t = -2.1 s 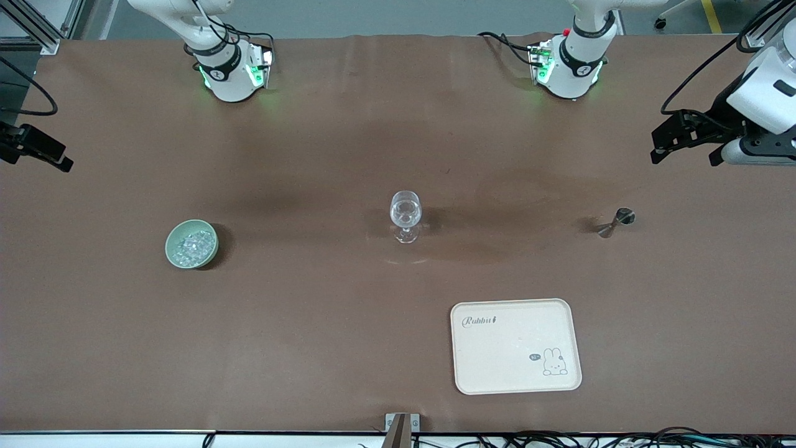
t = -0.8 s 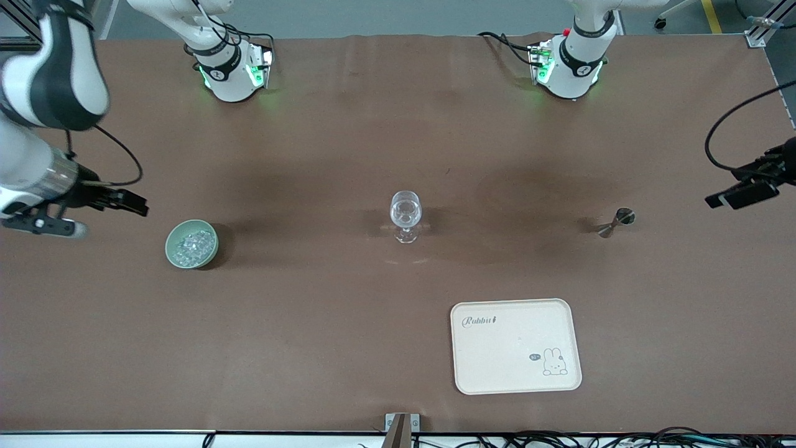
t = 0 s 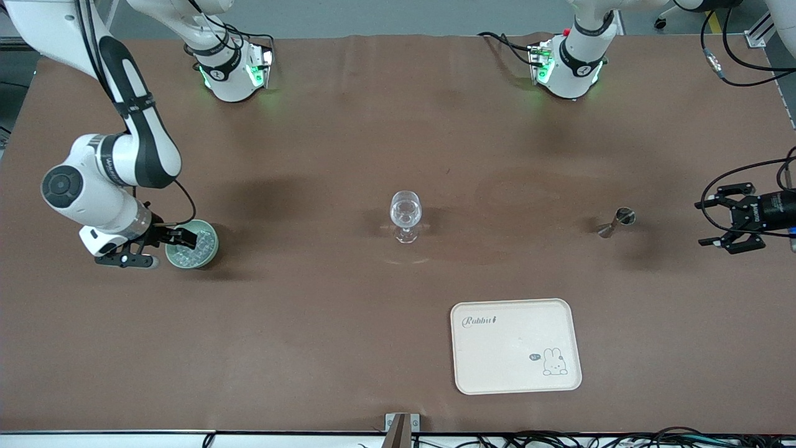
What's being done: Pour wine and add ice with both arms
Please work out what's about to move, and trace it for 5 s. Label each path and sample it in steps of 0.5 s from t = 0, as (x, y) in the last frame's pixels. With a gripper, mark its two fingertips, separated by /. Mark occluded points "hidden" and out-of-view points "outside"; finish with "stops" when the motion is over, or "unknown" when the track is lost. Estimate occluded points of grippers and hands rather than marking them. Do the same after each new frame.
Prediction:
metal jigger: (617, 223) (617, 223) (617, 223) (617, 223) (617, 223) (617, 224) (620, 226) (615, 227) (570, 217) (509, 205) (459, 201)
clear ice cube: (197, 244) (197, 244) (197, 244) (197, 244) (197, 244) (197, 244) (196, 244) (184, 245) (131, 227) (67, 199) (41, 179)
robot's left gripper: (700, 242)/(696, 208) (655, 236)/(648, 204) (633, 237)/(625, 208) (622, 237)/(613, 213) (615, 237)/(608, 217) (614, 236)/(609, 223) (614, 231)/(611, 225) (618, 232)/(615, 225) (577, 218)/(576, 210) (498, 211)/(497, 203) (456, 213)/(455, 205)
robot's right gripper: (158, 243)/(191, 245) (167, 245)/(198, 245) (178, 244)/(199, 243) (182, 244)/(198, 243) (183, 243)/(198, 243) (184, 243)/(197, 243) (186, 243)/(194, 243) (180, 243)/(188, 243) (126, 232)/(136, 232) (61, 188)/(72, 190) (41, 175)/(53, 176)

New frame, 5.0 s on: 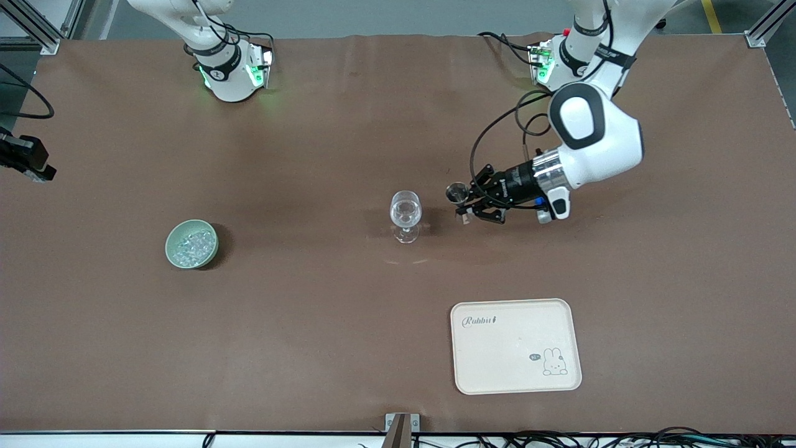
metal jigger: (460, 200) (441, 208) (435, 206) (429, 204) (424, 203) (422, 204) (421, 205) (421, 205) (429, 216) (485, 258) (519, 301)
clear ice cube: (41, 179) (41, 182) (41, 182) (41, 182) (41, 182) (41, 182) (41, 182) (41, 182) (46, 179) (129, 174) (257, 180)
robot's left gripper: (458, 212)/(457, 204) (441, 219)/(441, 211) (432, 219)/(432, 211) (431, 215)/(432, 207) (428, 213)/(429, 206) (428, 218)/(429, 210) (428, 216)/(430, 209) (425, 215)/(426, 207) (432, 226)/(432, 218) (485, 267)/(482, 259) (521, 311)/(518, 303)
robot's right gripper: (41, 174)/(53, 176) (41, 176)/(53, 177) (41, 176)/(54, 178) (41, 176)/(54, 178) (41, 177)/(54, 178) (41, 177)/(53, 178) (41, 177)/(53, 178) (41, 177)/(53, 178) (46, 174)/(58, 176) (129, 172)/(141, 172) (259, 176)/(270, 177)

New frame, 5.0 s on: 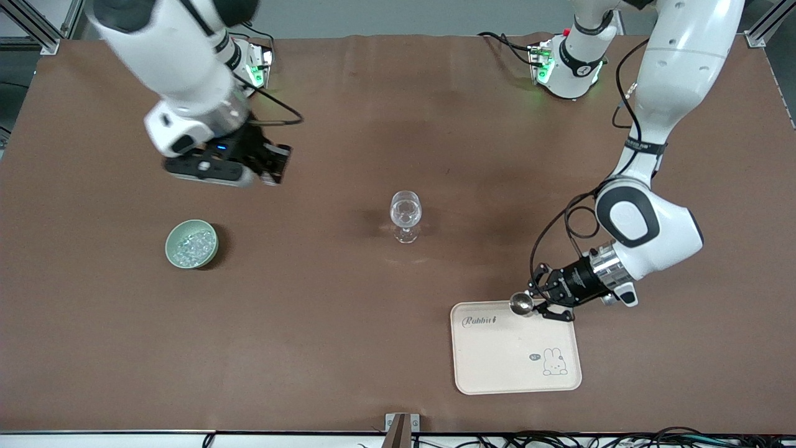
metal jigger: (522, 305) (528, 320) (532, 330) stops
clear ice cube: (269, 180) (344, 182) (406, 183) (410, 194) (410, 200) (410, 200) (410, 202) (407, 209) stops
robot's left gripper: (523, 314)/(520, 306) (537, 333)/(532, 326) (530, 339)/(526, 331) (535, 347)/(525, 332) (554, 348)/(533, 316) (582, 322)/(570, 287) (622, 297)/(626, 263) (658, 299)/(665, 266) (729, 244)/(752, 225) (757, 168)/outside (726, 118)/(789, 125)
robot's right gripper: (270, 177)/(280, 179) (359, 188)/(369, 190) (395, 180)/(405, 182) (400, 190)/(409, 191) (400, 195)/(409, 197) (400, 195)/(409, 197) (398, 195)/(412, 198) (390, 195)/(418, 201) (316, 224)/(357, 234) (193, 205)/(238, 219) (49, 170)/(102, 181)

